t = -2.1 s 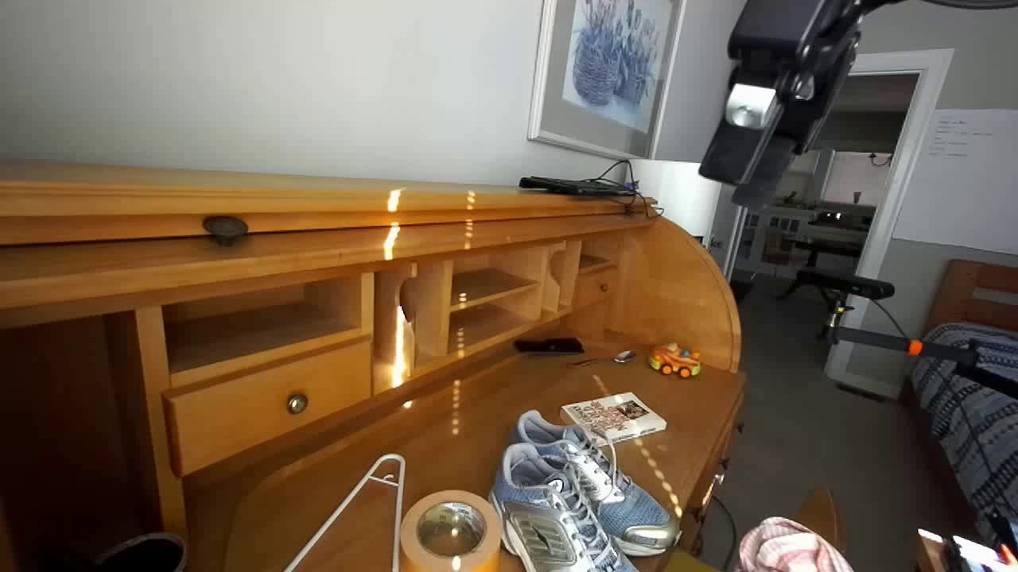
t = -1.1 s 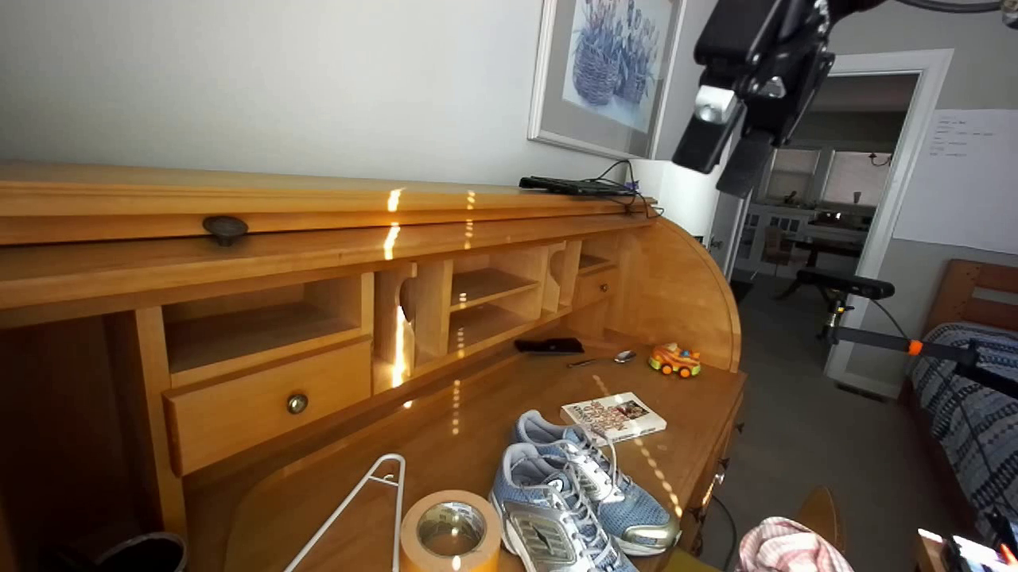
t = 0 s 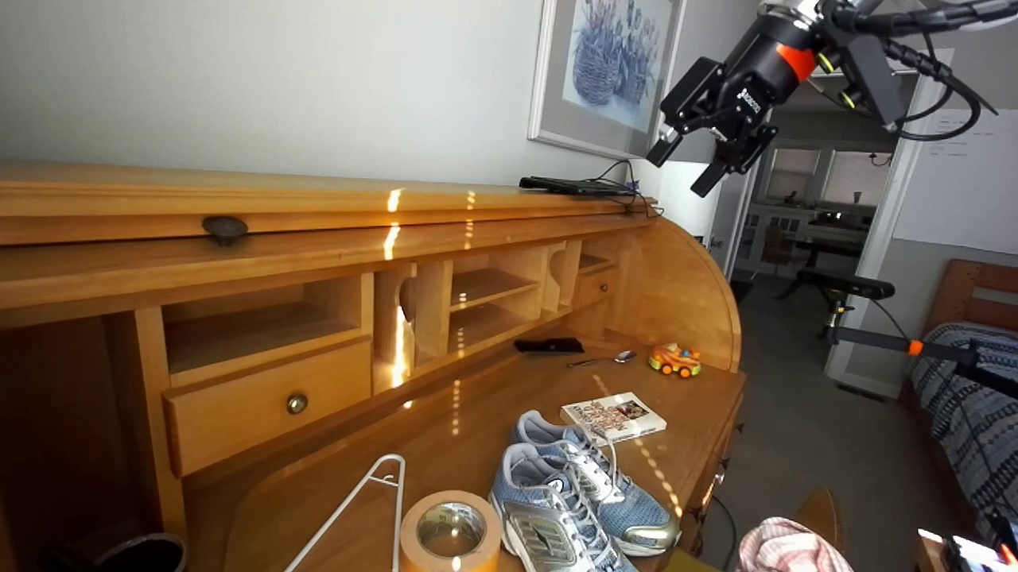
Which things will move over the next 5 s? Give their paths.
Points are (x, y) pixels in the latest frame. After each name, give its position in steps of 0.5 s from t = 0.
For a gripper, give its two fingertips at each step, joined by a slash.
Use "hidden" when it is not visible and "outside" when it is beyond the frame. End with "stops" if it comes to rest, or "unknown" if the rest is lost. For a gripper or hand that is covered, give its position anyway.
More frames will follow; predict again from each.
gripper: (695, 193)/(654, 167) (698, 200)/(657, 175) (710, 224)/(667, 205) (719, 278)/(679, 263) (720, 319)/(688, 310) (719, 345)/(690, 350) (712, 354)/(684, 362) (704, 357)/(680, 366) (689, 377)/(674, 390) (675, 391)/(660, 406) (650, 397)/(636, 416)

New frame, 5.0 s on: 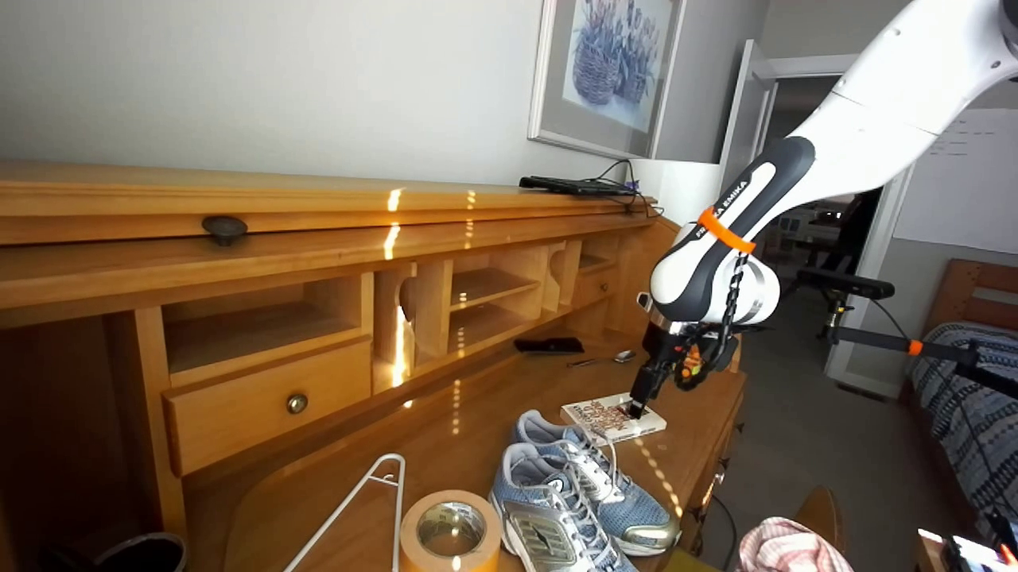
paperback book: (612, 418) (612, 418) (612, 418) (628, 420) (644, 421) (659, 423) (669, 426) (679, 429) (687, 431) stops
gripper: (650, 397)/(636, 416) (624, 402)/(616, 416) (620, 423)/(620, 424) (633, 421)/(632, 421) (657, 421)/(657, 421) (678, 423)/(678, 424) (691, 427)/(691, 427) (700, 428)/(700, 429) (706, 430)/(706, 430) (707, 429)/(707, 429) (702, 422)/(702, 423)

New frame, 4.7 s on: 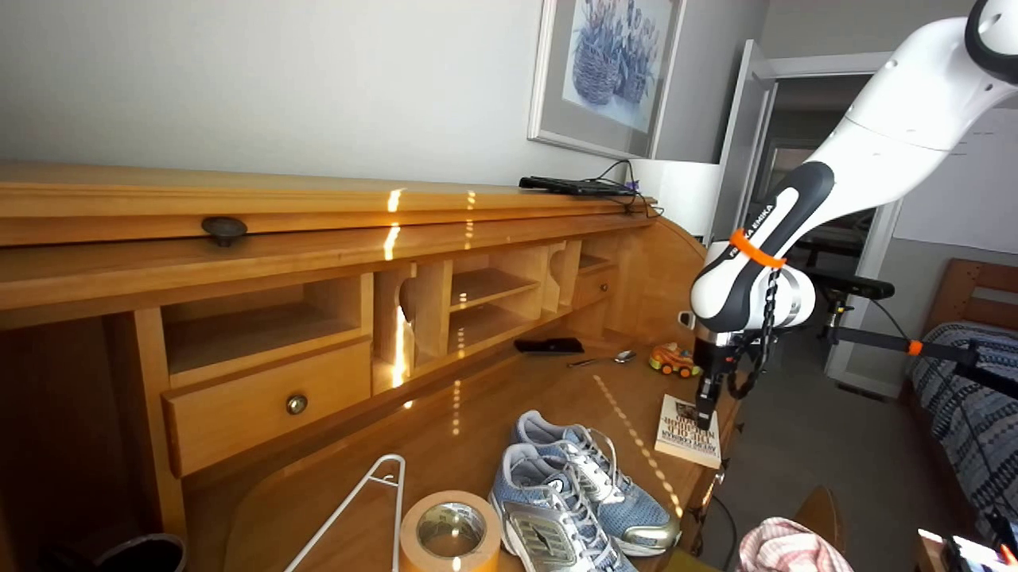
gripper: (705, 426)/(704, 426) (700, 422)/(699, 423) (703, 441)/(703, 441) (716, 452)/(718, 460) (720, 436)/(733, 467) (720, 424)/(738, 464) (717, 416)/(733, 456) (720, 413)/(732, 454) (725, 411)/(733, 454) (728, 414)/(735, 458) (729, 421)/(735, 467)

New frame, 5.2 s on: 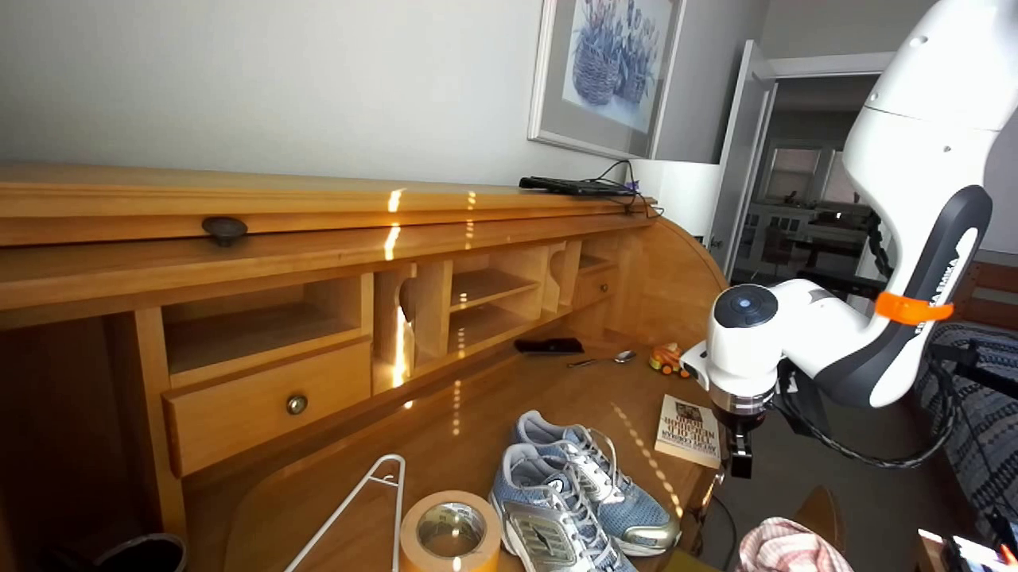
paperback book: (689, 432) (689, 432) (689, 432) (689, 432) (689, 432) (687, 427) (687, 427) (684, 424) (680, 421) (676, 418) (667, 416)
gripper: (731, 423)/(737, 470) (727, 424)/(732, 471) (725, 426)/(729, 473) (719, 428)/(722, 474) (711, 428)/(714, 473) (709, 435)/(710, 464) (709, 435)/(710, 461) (706, 430)/(708, 453) (702, 424)/(705, 445) (698, 420)/(701, 440) (685, 415)/(689, 434)

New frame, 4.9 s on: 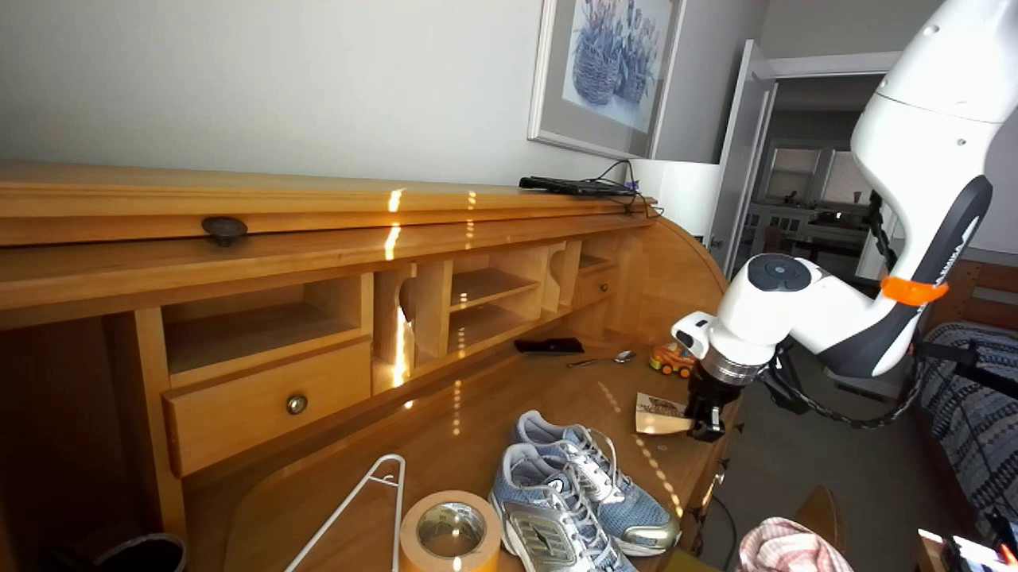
paperback book: (668, 416) (664, 416) (670, 415) (680, 420) (684, 426) stops
gripper: (689, 416)/(692, 435) (684, 413)/(688, 431) (700, 414)/(704, 432) (712, 419)/(717, 437) (721, 432)/(727, 450) (736, 455)/(742, 473) (723, 442)/(727, 458) (714, 432)/(726, 468) (714, 406)/(730, 447) (712, 404)/(727, 445) (715, 395)/(727, 437)

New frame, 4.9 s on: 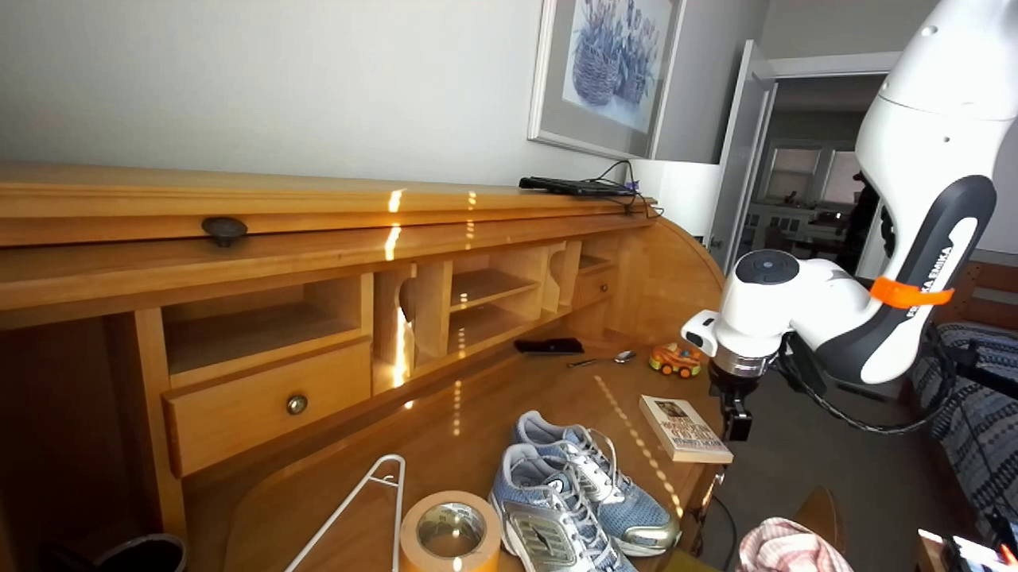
gripper: (713, 395)/(726, 437) (724, 397)/(733, 441) (726, 412)/(737, 458) (726, 420)/(735, 468) (720, 422)/(727, 470) (710, 423)/(716, 470) (700, 426)/(707, 470) (703, 428)/(710, 464) (705, 427)/(714, 458) (703, 417)/(710, 437) (698, 409)/(703, 425)

